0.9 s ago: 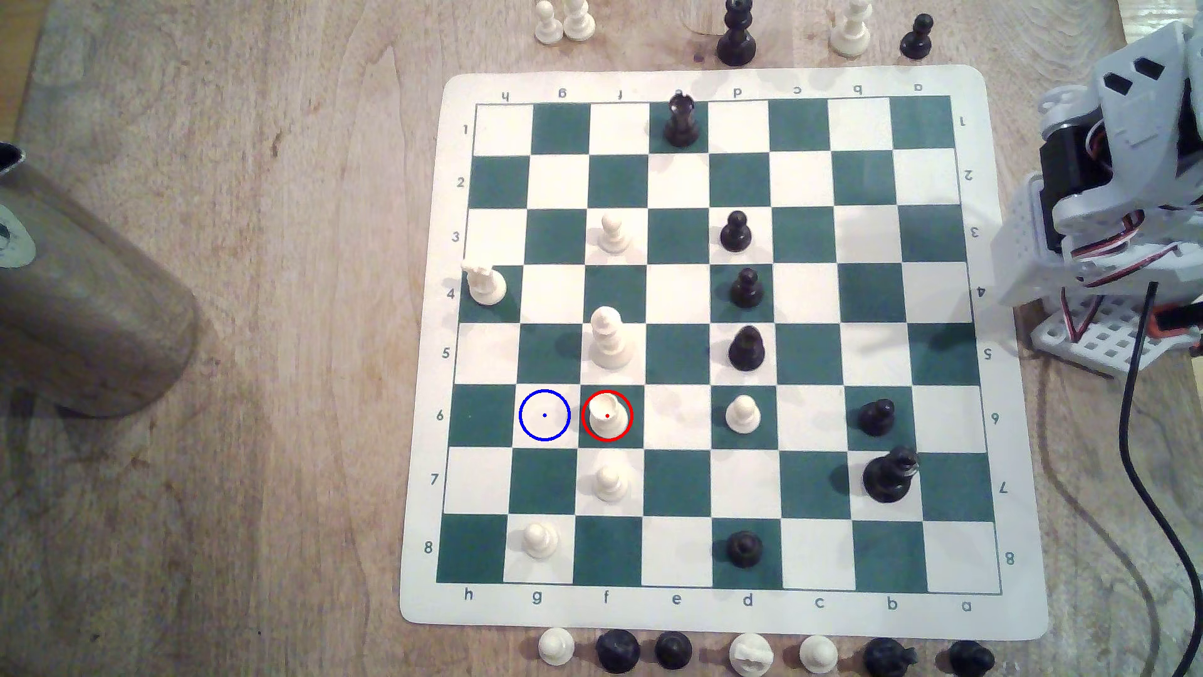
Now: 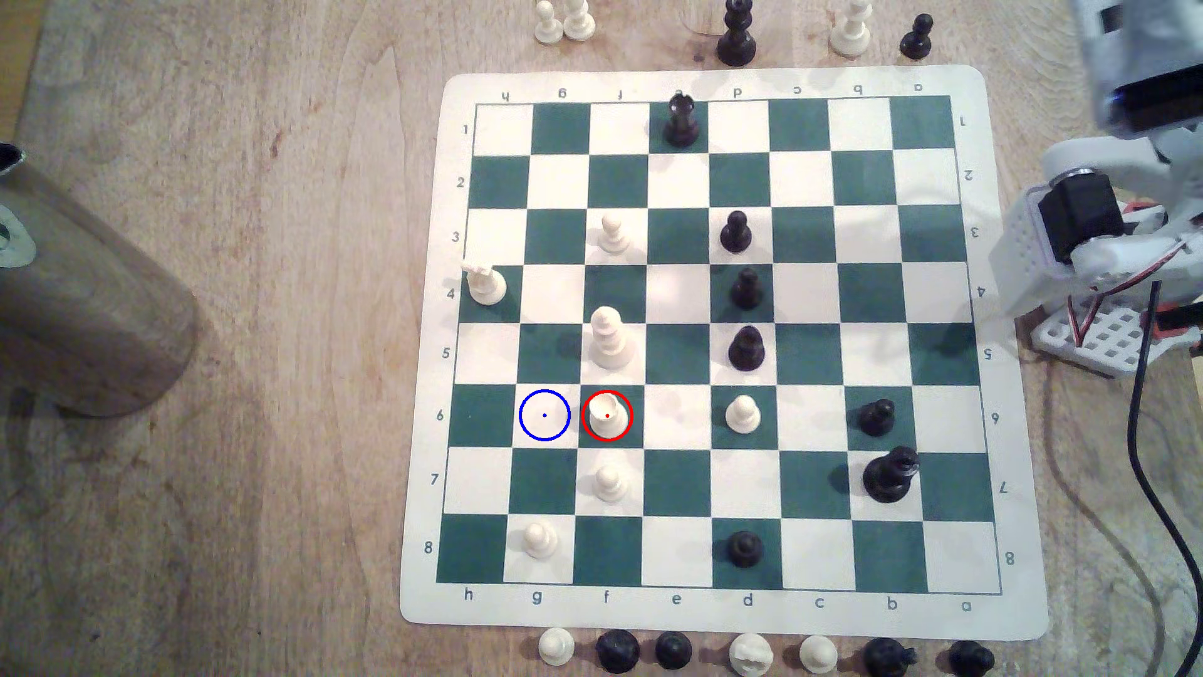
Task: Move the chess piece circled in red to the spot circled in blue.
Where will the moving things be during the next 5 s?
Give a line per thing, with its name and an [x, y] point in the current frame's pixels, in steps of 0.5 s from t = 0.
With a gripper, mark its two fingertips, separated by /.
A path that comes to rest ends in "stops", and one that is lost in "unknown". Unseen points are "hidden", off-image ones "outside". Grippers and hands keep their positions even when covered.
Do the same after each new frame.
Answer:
white chess piece: [607, 416] [607, 416] [607, 416] [607, 416] [607, 416] [607, 416] [607, 416] [607, 416] [608, 415] [610, 414] [585, 405]
gripper: outside [794, 151]/[794, 151] [693, 293]/[693, 293] [603, 381]/[606, 402] [588, 388]/[591, 416] [583, 385]/[585, 417] [586, 391]/[587, 422] [589, 403]/[591, 433] [589, 403]/[591, 430] [594, 403]/[595, 415] [600, 396]/[601, 409]

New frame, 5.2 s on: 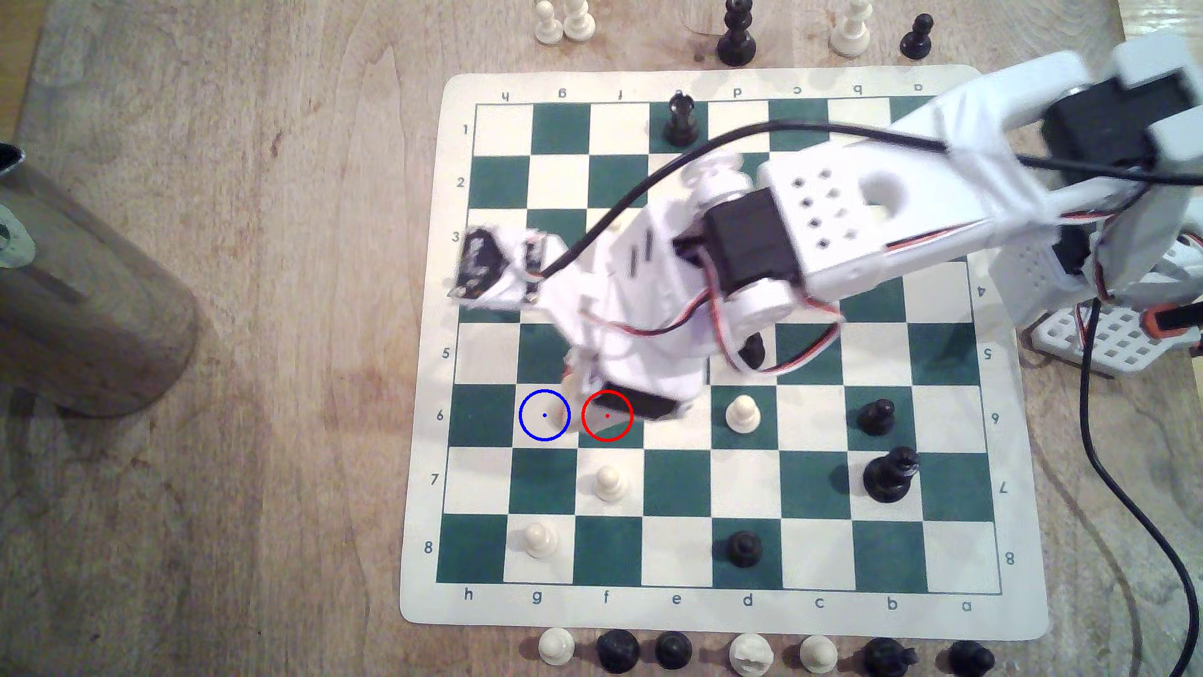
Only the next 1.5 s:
white chess piece: [568, 399] [545, 414] stops
gripper: [565, 397]/[566, 411] [534, 402]/[535, 414] [537, 397]/[537, 409] [533, 400]/[533, 443]

